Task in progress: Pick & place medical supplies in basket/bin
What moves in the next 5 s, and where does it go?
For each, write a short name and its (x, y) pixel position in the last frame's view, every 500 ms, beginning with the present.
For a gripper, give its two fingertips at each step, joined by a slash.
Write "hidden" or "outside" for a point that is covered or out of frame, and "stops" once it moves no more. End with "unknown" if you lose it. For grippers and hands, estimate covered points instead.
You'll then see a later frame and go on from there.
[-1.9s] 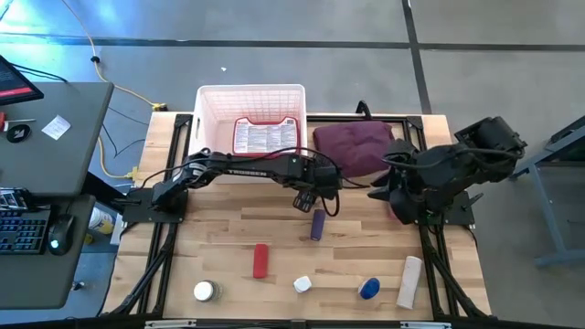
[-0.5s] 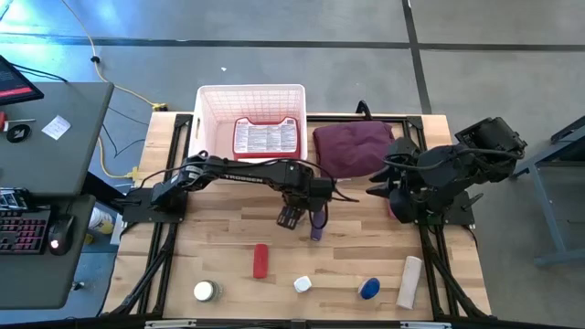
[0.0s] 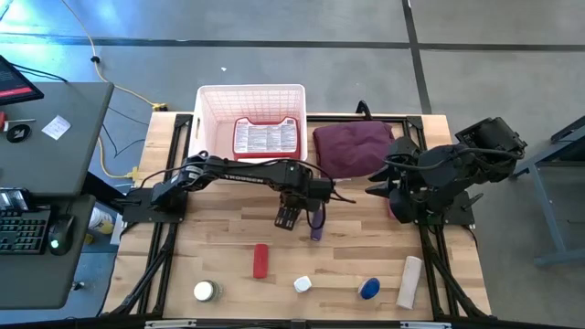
brown bottle with yellow cap: hidden hidden hidden hidden (265, 112) hidden hidden hidden hidden hidden (217, 164)
robot's left gripper: (293, 200)/(289, 216) (290, 201)/(287, 216) (286, 191)/(284, 209) (263, 145)/(265, 165) (246, 102)/(252, 119) (213, 130)/(218, 144) (210, 146)/(215, 159) (213, 151)/(218, 164) (212, 152)/(219, 166) (208, 152)/(216, 168) (214, 138)/(222, 152)
robot's right gripper: (367, 192)/(369, 182) (367, 192)/(368, 182) (370, 186)/(371, 175) (370, 181)/(372, 171) (370, 184)/(371, 174) (369, 180)/(371, 170) stops

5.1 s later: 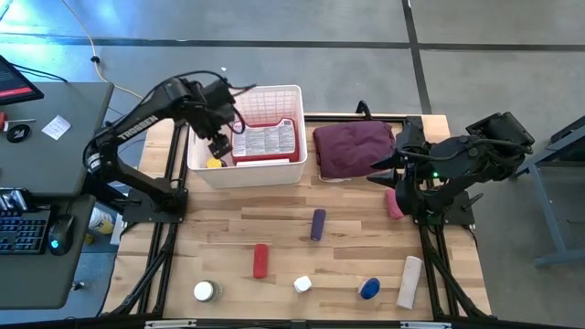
robot's left gripper: (217, 135)/(225, 149) (231, 160)/(235, 176) (224, 167)/(226, 184) (227, 160)/(230, 177) (220, 172)/(223, 188) (232, 177)/(240, 193) (221, 214)/(223, 233) (203, 243)/(197, 265) (203, 264)/(204, 286) (205, 276)/(205, 302) (201, 279)/(200, 309)
robot's right gripper: (368, 179)/(370, 169) (369, 177)/(371, 167) (368, 174)/(371, 163) (368, 174)/(371, 164) (368, 176)/(370, 166) (363, 176)/(366, 167) (347, 187)/(351, 178) (339, 183)/(344, 174) (347, 216)/(349, 205) (361, 240)/(362, 223) (367, 244)/(368, 226)

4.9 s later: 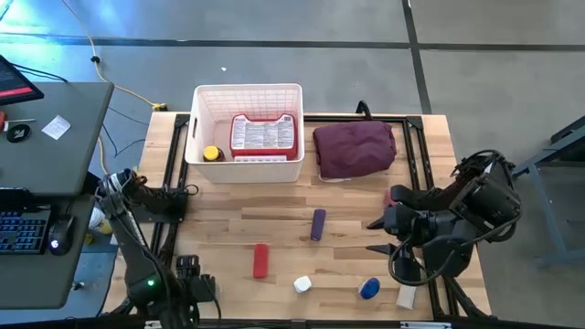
robot's left gripper: (199, 281)/(197, 311) (203, 279)/(204, 308) (200, 279)/(202, 305) (207, 289)/(207, 308) (226, 286)/(227, 301) (234, 276)/(237, 304) (240, 275)/(244, 304) (241, 275)/(244, 304) (242, 277)/(243, 305) (241, 279)/(243, 303) (233, 276)/(236, 295)
robot's right gripper: (368, 246)/(368, 229) (367, 238)/(368, 221) (367, 238)/(368, 220) (367, 238)/(368, 221) (367, 237)/(368, 222) (367, 238)/(368, 223) (369, 241)/(370, 226) (368, 252)/(369, 239) stops

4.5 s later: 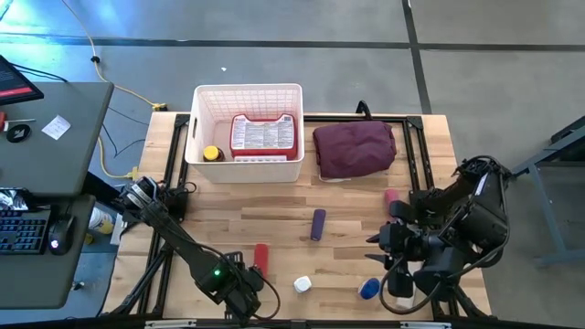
bottle with white cap: hidden hidden hidden (278, 163) hidden (218, 131) (217, 138) (217, 144) stops
robot's left gripper: (241, 279)/(243, 303) (233, 276)/(236, 295) (264, 226)/(269, 245) (271, 151)/(277, 170) (231, 96)/(241, 111) (212, 122)/(219, 134) (211, 136)/(220, 151) (210, 128)/(220, 144) (231, 109)/(242, 122) (260, 144)/(265, 158) (257, 180)/(265, 196)
robot's right gripper: (367, 255)/(368, 242) (368, 253)/(369, 241) (366, 245)/(367, 233) (355, 220)/(359, 208) (346, 168)/(353, 159) (341, 155)/(348, 147) (340, 148)/(347, 141) (337, 154)/(344, 146) (346, 183)/(352, 176) (371, 260)/(373, 244) (377, 299)/(370, 278)

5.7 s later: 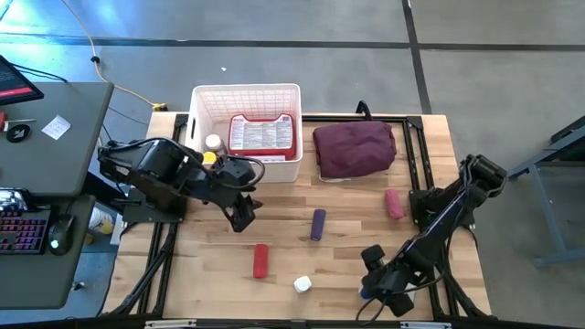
petroleum jelly jar with blue lid: (368, 288) (366, 286) (363, 284) (361, 273) (358, 259) hidden hidden hidden (342, 238) (341, 228) (338, 213)
robot's left gripper: (255, 188)/(263, 205) (249, 185)/(257, 202) (248, 185)/(256, 202) (251, 185)/(258, 203) (251, 185)/(258, 203) (251, 187)/(257, 205) (250, 187)/(257, 205) (250, 185)/(257, 203) (258, 182)/(265, 200) (282, 175)/(289, 194) (290, 180)/(295, 198)
robot's right gripper: (379, 299)/(369, 280) (370, 293)/(362, 278) (367, 291)/(363, 280) (358, 276)/(357, 270) (361, 264)/(359, 247) (362, 269)/(357, 247) (359, 269)/(354, 248) (355, 263)/(352, 247) (349, 256)/(349, 245) (338, 224)/(341, 214) (333, 206)/(335, 195)

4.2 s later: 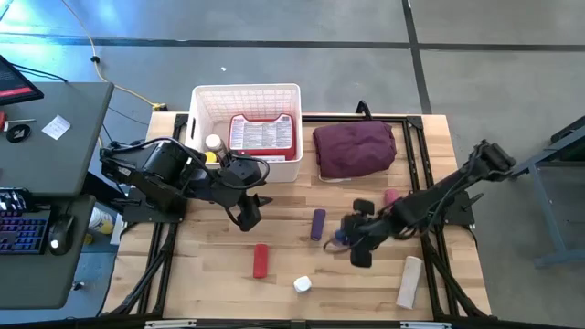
petroleum jelly jar with blue lid: (342, 238) (340, 222) (338, 207) (335, 192) (334, 191) (334, 191) (335, 176) (337, 157) (345, 131) (349, 139) (347, 148)
robot's left gripper: (265, 182)/(273, 200) (288, 180)/(293, 199) (295, 190)/(298, 208) (313, 189)/(317, 210) (325, 187)/(329, 210) (328, 194)/(330, 207) (328, 192)/(329, 205) (342, 164)/(343, 177) (354, 132)/(355, 145) (358, 144)/(359, 157) (346, 163)/(346, 180)
robot's right gripper: (343, 244)/(344, 233) (337, 218)/(338, 208) (333, 198)/(335, 186) (335, 198)/(337, 186) (332, 196)/(333, 185) (332, 197)/(333, 184) (335, 192)/(336, 178) (354, 155)/(356, 138) (357, 141)/(358, 121) (342, 149)/(343, 133) (350, 137)/(352, 128)

